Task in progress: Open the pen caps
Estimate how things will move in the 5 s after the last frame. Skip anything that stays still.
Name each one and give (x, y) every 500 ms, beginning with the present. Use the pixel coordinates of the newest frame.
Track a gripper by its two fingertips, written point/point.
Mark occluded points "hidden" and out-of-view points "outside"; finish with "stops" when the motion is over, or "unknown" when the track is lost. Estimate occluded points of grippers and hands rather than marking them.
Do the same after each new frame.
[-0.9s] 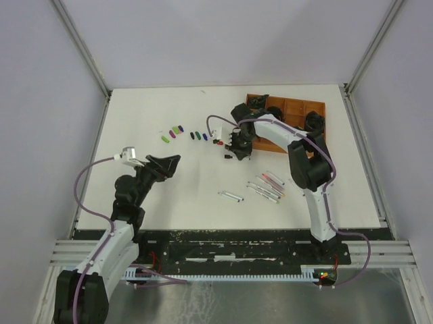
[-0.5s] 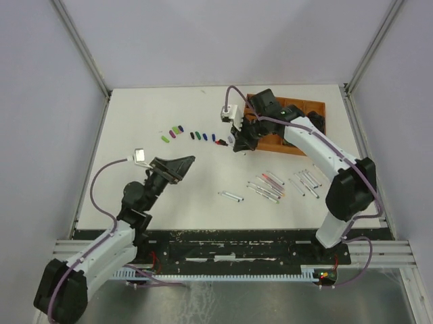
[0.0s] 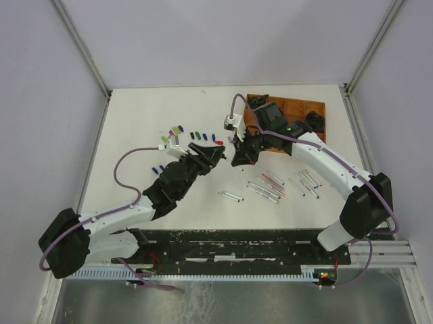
white pen body: (233, 164) (233, 163) (233, 163) (233, 165) (234, 170) (234, 173) (236, 171) (238, 169) (238, 169) (240, 170) (241, 175)
black pen cap: (223, 157) hidden hidden hidden hidden hidden hidden hidden hidden hidden (169, 166)
robot's left gripper: (215, 152)/(223, 146) (224, 151)/(225, 150) (225, 150)/(225, 150) (225, 151)/(225, 150) (156, 105)/(156, 104) (172, 151)/(172, 151) (174, 159)/(174, 159) (170, 163)/(170, 163) (169, 166)/(171, 164) (168, 169)/(172, 165) (166, 161)/(171, 156)
robot's right gripper: (232, 162)/(232, 162) (232, 161)/(232, 161) (228, 167)/(230, 161) (225, 166)/(225, 166) (226, 178)/(226, 178) (228, 174)/(228, 174) (230, 171)/(230, 171) (231, 171)/(231, 171) (232, 170)/(232, 170) (235, 171)/(235, 171) (235, 176)/(235, 176)

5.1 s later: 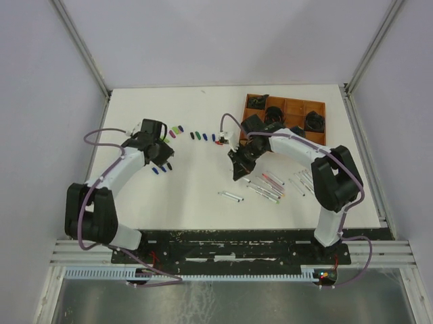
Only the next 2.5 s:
white pen body: (240, 176) (239, 182) (241, 185) (240, 189) stops
robot's left gripper: (167, 160)/(171, 155) (175, 160)/(183, 154) (176, 158)/(184, 154) (177, 159)/(185, 155) (178, 157)/(186, 154) (173, 139)/(186, 136)
robot's right gripper: (235, 178)/(235, 178) (236, 185)/(236, 185) (237, 188)/(237, 187) (237, 189)/(238, 186) (236, 185)/(238, 181) (250, 161)/(258, 141)

